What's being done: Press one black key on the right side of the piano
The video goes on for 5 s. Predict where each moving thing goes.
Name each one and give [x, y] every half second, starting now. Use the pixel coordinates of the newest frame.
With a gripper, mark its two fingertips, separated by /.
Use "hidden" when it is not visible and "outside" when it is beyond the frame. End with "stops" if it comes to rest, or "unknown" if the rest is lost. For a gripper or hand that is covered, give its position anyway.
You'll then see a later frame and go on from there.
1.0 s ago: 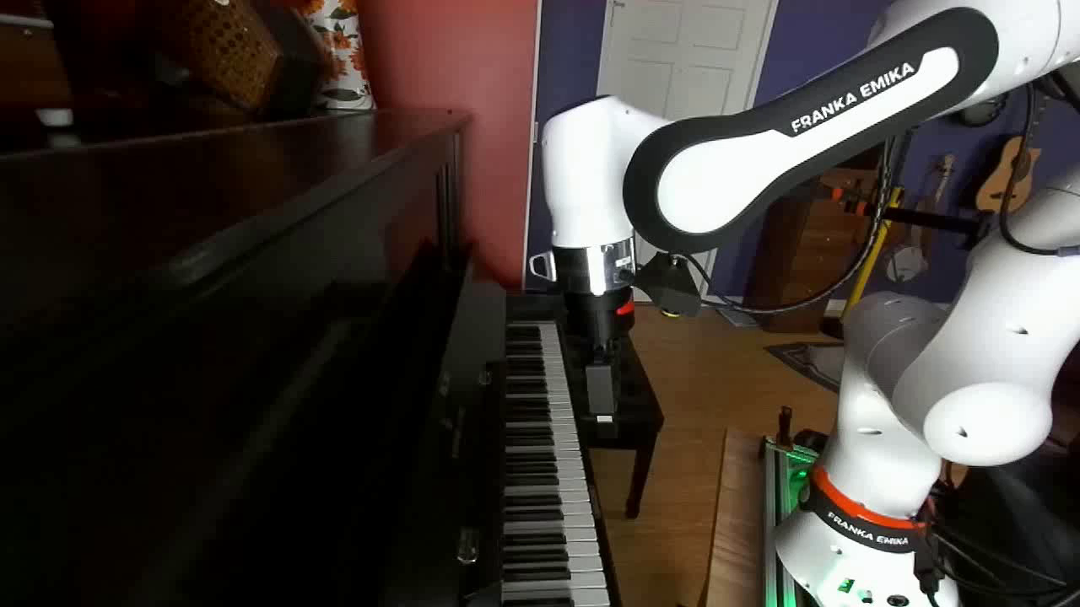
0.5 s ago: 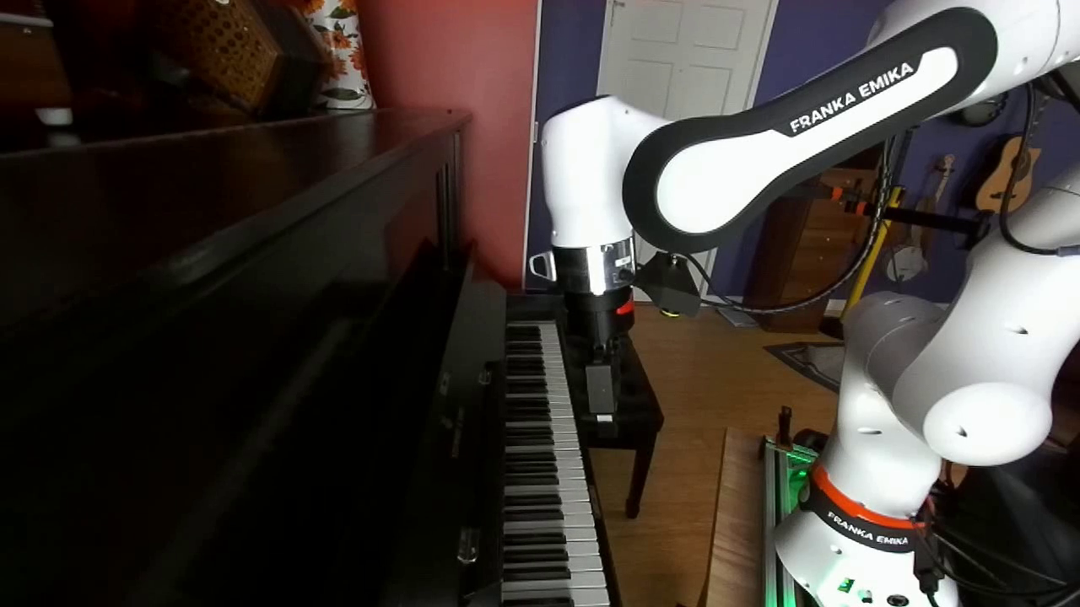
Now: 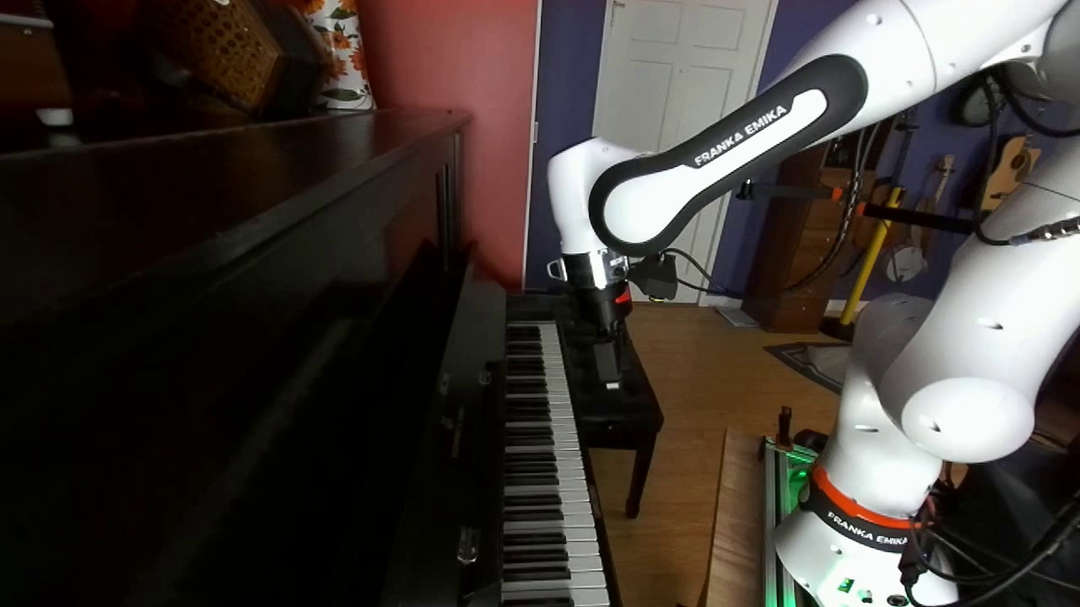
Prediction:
gripper: [623, 371]/[618, 401] [612, 354]/[607, 379] [611, 354]/[607, 379] [575, 362]/[577, 390] [566, 367]/[569, 395] [561, 368]/[562, 394] [553, 388]/[555, 400] [546, 395]/[546, 396] [540, 398]/[540, 399] [533, 401]/[533, 402] [533, 404]/[533, 404]

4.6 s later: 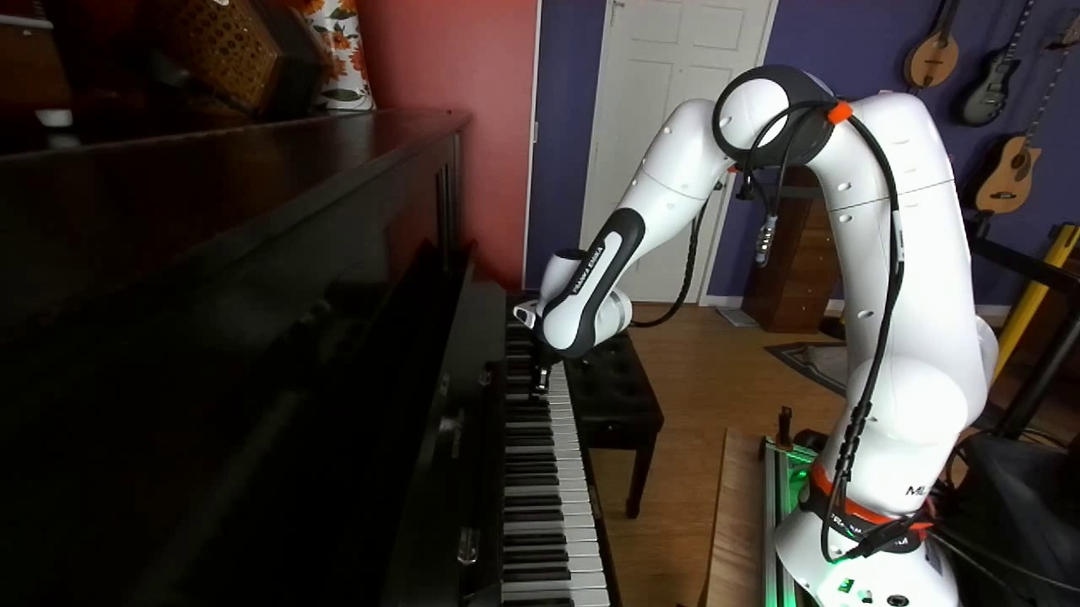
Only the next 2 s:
gripper: [533, 402]/[533, 402] [533, 403]/[533, 404] [529, 395]/[529, 396] [523, 372]/[523, 390] [531, 351]/[530, 378]

